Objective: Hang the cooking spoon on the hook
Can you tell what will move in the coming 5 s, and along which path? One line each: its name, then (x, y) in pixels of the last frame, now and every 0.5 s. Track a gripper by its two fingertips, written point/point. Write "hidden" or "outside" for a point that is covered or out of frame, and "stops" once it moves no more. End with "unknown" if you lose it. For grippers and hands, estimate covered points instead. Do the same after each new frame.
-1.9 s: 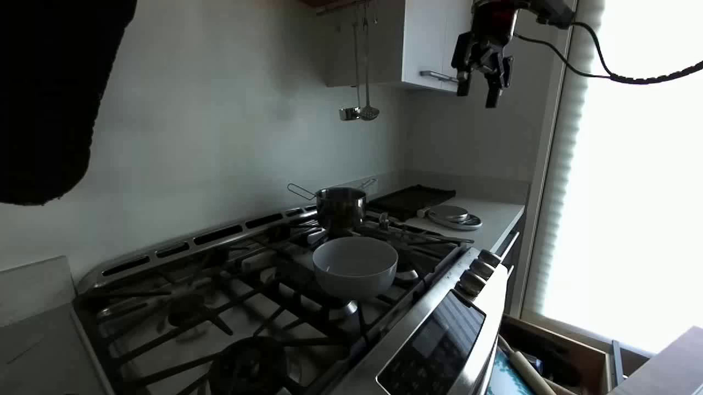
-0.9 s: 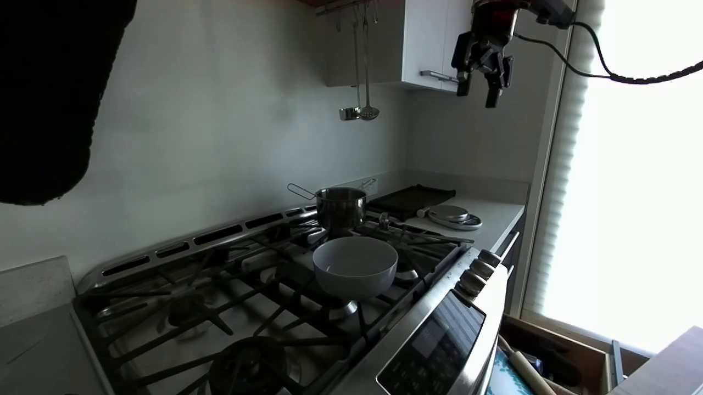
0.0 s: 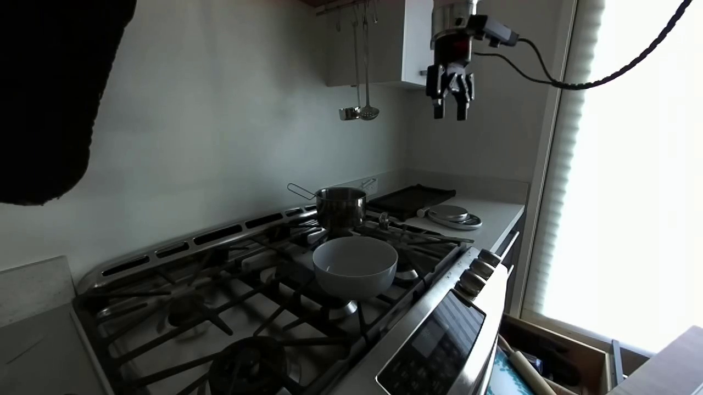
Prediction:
small steel ladle: (422, 230) (422, 230) (422, 230) (422, 230) (422, 230) (422, 230) (422, 230) (422, 230) (422, 230) (422, 229) (423, 207)
gripper: (462, 121)/(441, 120) (430, 148)/(416, 155) (408, 171)/(398, 181) (407, 173)/(397, 183) (403, 198)/(395, 210) (397, 217)/(389, 230) (395, 219)/(388, 233) (394, 223)/(389, 234) (397, 231)/(395, 235) (398, 233)/(398, 235) (399, 225)/(398, 227)

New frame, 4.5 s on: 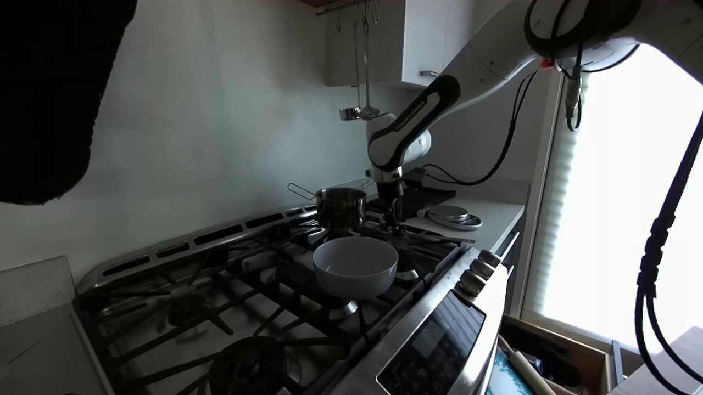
small steel ladle: (422, 229) (423, 205) (423, 182) (420, 157) (398, 129) (383, 111) (383, 111) (383, 111) (377, 95) (365, 70) (358, 52)
gripper: (398, 233)/(397, 235) (399, 224)/(399, 226) (403, 200)/(404, 202) (404, 172)/(407, 173) (380, 145)/(384, 147) (370, 137)/(374, 138) (370, 137)/(374, 138) (370, 137)/(374, 139) (363, 123)/(368, 124) (349, 100)/(354, 101) (351, 83)/(355, 83)

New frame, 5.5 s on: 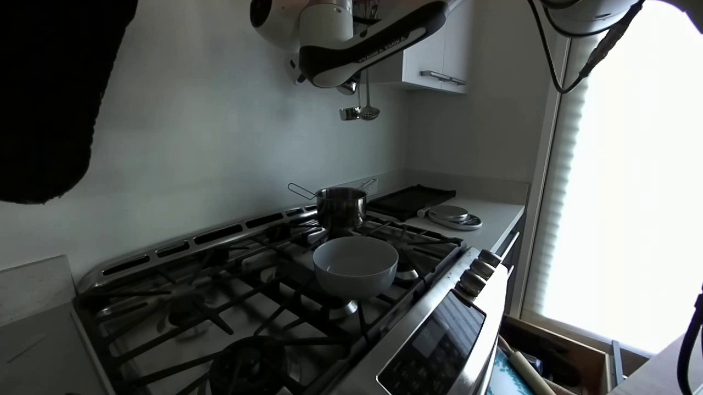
small steel ladle: (358, 46) (359, 42) (360, 42) (360, 45) (361, 47) (362, 50) (363, 53) (364, 55) (366, 58) (372, 64) (372, 67)
gripper: (353, 77)/(358, 77) (356, 72)/(360, 72) (358, 72)/(362, 72) (358, 78)/(363, 77) (358, 78)/(363, 78) (359, 82)/(363, 81) (358, 83)/(363, 83) (360, 88)/(364, 87) (361, 89)/(368, 88) (353, 89)/(374, 86) (345, 102)/(371, 98)

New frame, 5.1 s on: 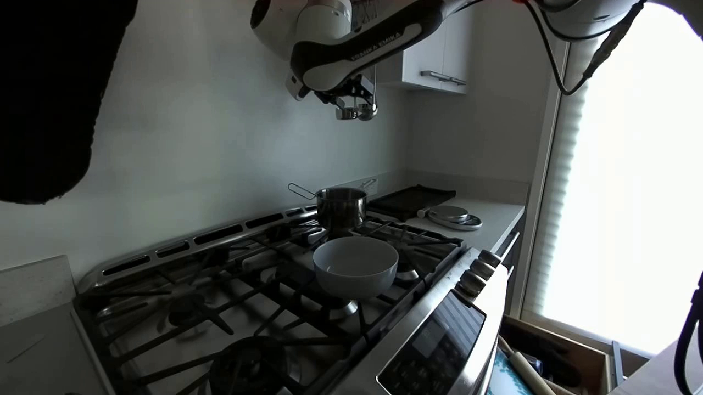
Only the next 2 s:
gripper: (344, 105)/(370, 100) (328, 131)/(358, 125) (329, 149)/(364, 143) (363, 136)/(402, 130) (415, 130)/(457, 132)

